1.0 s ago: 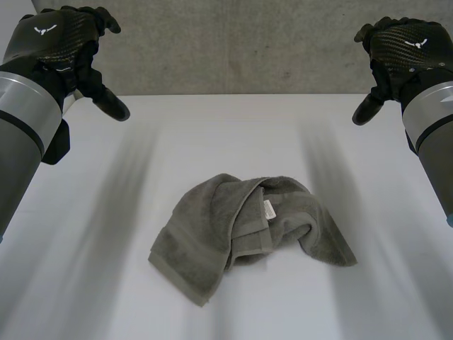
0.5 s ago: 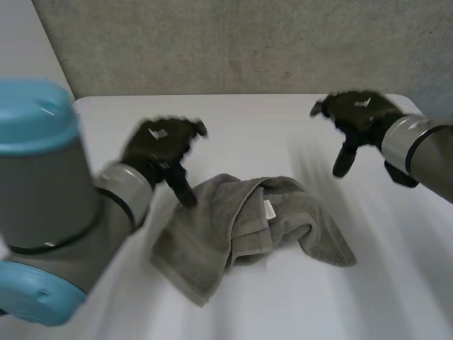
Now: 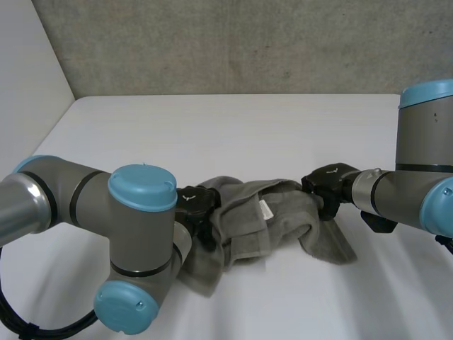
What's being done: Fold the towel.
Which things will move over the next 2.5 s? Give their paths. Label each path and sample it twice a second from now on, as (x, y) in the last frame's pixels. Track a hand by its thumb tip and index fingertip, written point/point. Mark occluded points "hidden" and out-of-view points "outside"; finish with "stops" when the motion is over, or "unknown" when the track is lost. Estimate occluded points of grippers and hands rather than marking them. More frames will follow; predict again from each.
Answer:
gray towel: (251, 227) (242, 164) (214, 102) (210, 208) (215, 218) (222, 214)
left robot hand: (212, 247)/(217, 204) (175, 162)/(177, 131) (142, 137)/(143, 103) (149, 246)/(154, 209) (160, 252)/(168, 199) (161, 243)/(166, 202)
right robot hand: (323, 218)/(305, 191) (325, 131)/(312, 113) (321, 127)/(306, 102) (314, 215)/(298, 197) (306, 210)/(283, 170) (288, 203)/(273, 175)

